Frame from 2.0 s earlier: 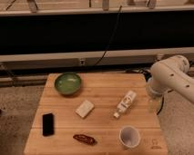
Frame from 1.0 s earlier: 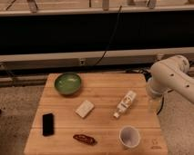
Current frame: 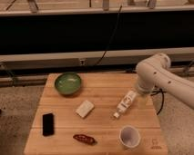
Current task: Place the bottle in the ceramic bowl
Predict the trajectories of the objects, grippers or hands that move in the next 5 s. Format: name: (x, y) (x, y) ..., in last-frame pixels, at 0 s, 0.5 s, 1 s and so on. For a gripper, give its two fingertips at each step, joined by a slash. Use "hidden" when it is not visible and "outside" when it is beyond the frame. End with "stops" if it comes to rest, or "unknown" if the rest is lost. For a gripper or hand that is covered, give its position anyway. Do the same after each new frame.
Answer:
robot's right gripper: (140, 109)/(134, 88) (134, 108)/(127, 89) (131, 108)/(122, 90) (130, 109)/(120, 91) (130, 110)/(118, 93) (128, 111)/(115, 95) (127, 111)/(112, 97) (126, 112)/(111, 98) (126, 111)/(110, 99) (125, 111)/(109, 100) (125, 111)/(108, 101)

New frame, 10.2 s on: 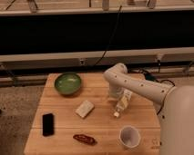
clear plastic bottle with white cap: (123, 102) (123, 101) (122, 101) (121, 100) (121, 100) (119, 99) (119, 99) (118, 98) (116, 96) (113, 95) (110, 93)
robot's right gripper: (123, 109)/(106, 102) (123, 109)/(106, 102) (123, 109)/(106, 102) (123, 109)/(106, 102) (122, 109)/(108, 104) (118, 108)/(112, 106) (115, 106)/(114, 106) (115, 106)/(114, 105) (113, 104)/(112, 104) (111, 103)/(110, 103) (108, 102)/(107, 101)

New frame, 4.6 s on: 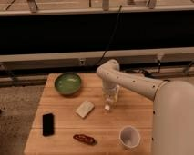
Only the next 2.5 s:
clear plastic bottle with white cap: (112, 94) (109, 93) (105, 91) (101, 89) (97, 86) (92, 83)
robot's right gripper: (110, 103)/(109, 103) (108, 101)/(106, 101) (105, 100)/(103, 100) (101, 98)/(100, 98) (97, 95)/(96, 95) (92, 92)/(91, 92)

